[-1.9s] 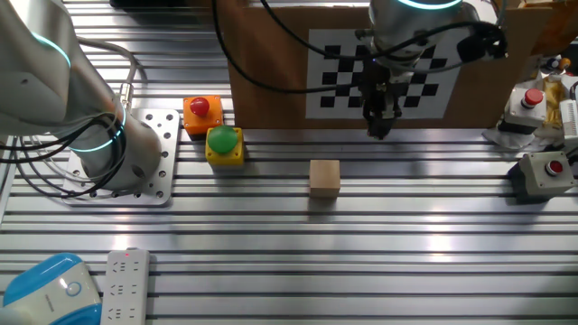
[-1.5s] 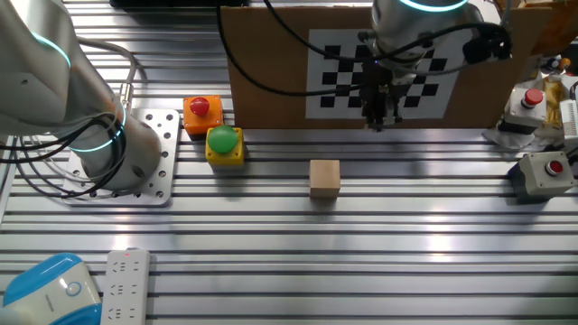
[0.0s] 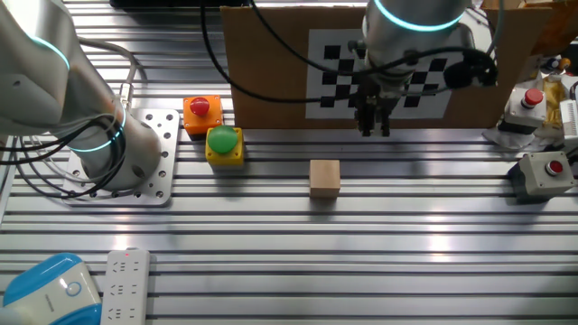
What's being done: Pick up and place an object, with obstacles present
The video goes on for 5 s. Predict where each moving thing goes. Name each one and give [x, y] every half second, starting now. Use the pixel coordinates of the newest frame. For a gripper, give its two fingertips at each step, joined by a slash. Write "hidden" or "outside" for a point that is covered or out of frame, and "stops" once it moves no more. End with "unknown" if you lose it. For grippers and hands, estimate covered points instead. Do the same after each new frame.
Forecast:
gripper: [363, 127]/[363, 127] [358, 132]/[358, 132] [350, 137]/[350, 145] [344, 136]/[346, 160] [341, 136]/[343, 165] [341, 140]/[343, 169] [342, 140]/[344, 169] [342, 140]/[343, 169] [340, 142]/[341, 170] [338, 148]/[339, 171] [335, 154]/[335, 172]

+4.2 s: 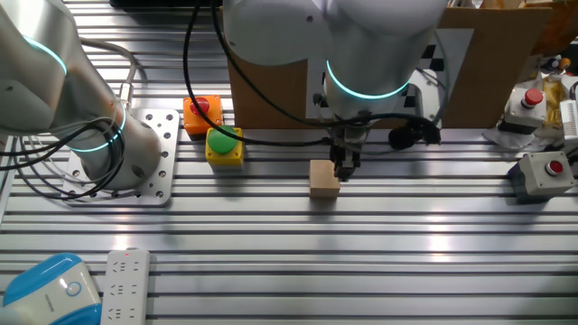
gripper: [339, 144]/[340, 172] [336, 151]/[336, 170] [334, 153]/[335, 172] [334, 155]/[334, 170] [334, 162]/[334, 163] [334, 163]/[334, 163] [334, 163]/[334, 163] [334, 163]/[334, 163] [333, 164]/[333, 164] [334, 169]/[334, 173] [332, 163]/[333, 182]

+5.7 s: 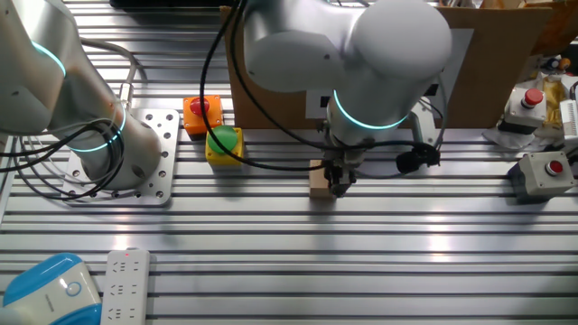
wooden block: [324, 179] [324, 179] [324, 179] [324, 179] [325, 178] [326, 177] [328, 171] [331, 158] [331, 147] [336, 137] [340, 131]
gripper: [328, 160]/[332, 188] [328, 158]/[333, 194] [328, 161]/[332, 196] [329, 166]/[331, 193] [330, 165]/[329, 192] [331, 162]/[331, 189] [335, 154]/[335, 181] [338, 142]/[337, 170] [339, 131]/[339, 159] [342, 120]/[341, 148] [348, 112]/[348, 141]

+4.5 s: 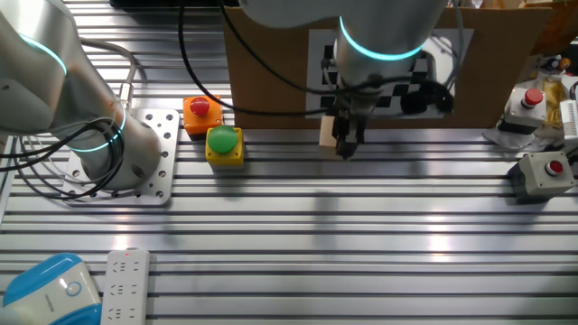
wooden block: [336, 137] [340, 131] [344, 124] [347, 118] [359, 106] [369, 94] [378, 82] [387, 70] stops
gripper: [342, 121]/[341, 149] [347, 115]/[346, 143] [352, 106]/[351, 135] [354, 101]/[354, 130] [366, 89]/[365, 119] [381, 71]/[380, 101] [396, 54]/[395, 84] [400, 48]/[399, 79] stops

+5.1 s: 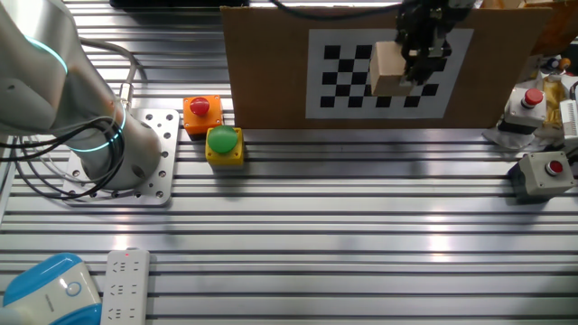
wooden block: [392, 70] [392, 70] [393, 70] [393, 69] [393, 69] [392, 68] [389, 62] [384, 45] [369, 22] [360, 4] hidden
gripper: [397, 48]/[402, 79] [397, 48]/[404, 79] [396, 49]/[403, 79] [396, 49]/[403, 79] [398, 48]/[404, 79] [398, 48]/[403, 79] [396, 44]/[400, 75] [388, 22]/[391, 52] [377, 1]/[378, 30] outside/[367, 6] outside

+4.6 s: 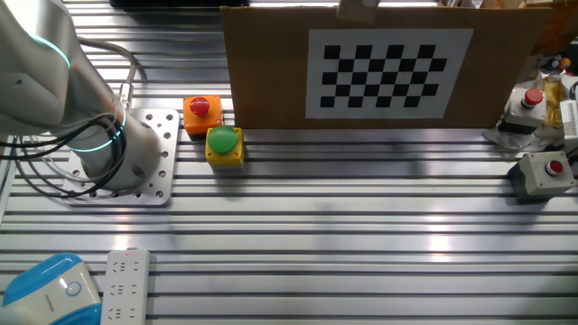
gripper: outside/[365, 1] outside outside stops

